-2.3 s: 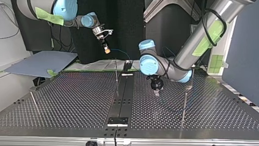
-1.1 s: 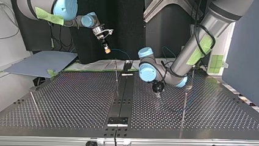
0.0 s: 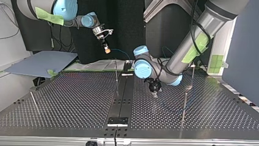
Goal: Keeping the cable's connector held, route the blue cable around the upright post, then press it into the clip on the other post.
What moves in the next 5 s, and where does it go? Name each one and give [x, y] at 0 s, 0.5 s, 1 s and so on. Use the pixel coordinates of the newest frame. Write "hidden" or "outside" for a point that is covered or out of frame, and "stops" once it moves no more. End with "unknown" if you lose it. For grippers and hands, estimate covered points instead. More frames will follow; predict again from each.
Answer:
blue cable: [159, 87] [159, 87] [160, 87] [159, 86] [158, 85] [158, 84] [159, 83] [159, 82] stops
robot's left gripper: [157, 93] [160, 92] [161, 92] [159, 89] [159, 85] [155, 82] [147, 74] [139, 70] [134, 64] [130, 59] [125, 53]

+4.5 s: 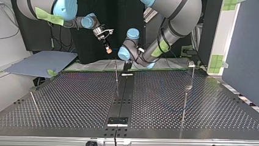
blue cable: [159, 79] [159, 80] [160, 81] [160, 82] [160, 82] [160, 82] [161, 81] [161, 81] [162, 81] stops
robot's left gripper: [130, 59] [125, 53] [121, 56] [121, 60] [120, 59] [123, 59] [124, 60] [122, 60] [121, 61] [121, 61] [120, 64]
robot's right gripper: [109, 51] [109, 51] [110, 52] [110, 52] [110, 52] [110, 53] [109, 55] [108, 56] [106, 60] [106, 61] [106, 63]

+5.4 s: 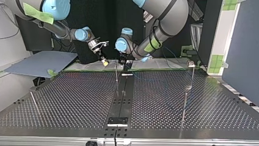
blue cable: [164, 81] [163, 81] [162, 80] [160, 79] [159, 78] [158, 78] [159, 78] [159, 79] [159, 79] [160, 82] [161, 81]
robot's left gripper: [121, 66] [123, 66] [124, 66] [124, 64] [125, 66] [122, 69] [125, 71] [126, 71] [126, 72] [123, 78] [125, 75]
robot's right gripper: [106, 63] [106, 64] [105, 64] [104, 67] [102, 69] stops

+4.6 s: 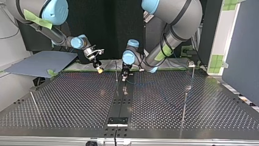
robot's left gripper: [123, 77] [126, 75] [127, 72] [124, 67] [121, 63] [119, 62] [119, 61] [119, 61] [118, 60] [119, 60] [124, 58]

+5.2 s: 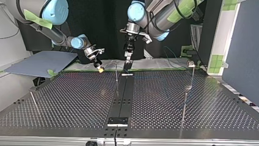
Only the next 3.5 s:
robot's left gripper: [127, 57] [132, 51] [139, 43] [144, 36] stops

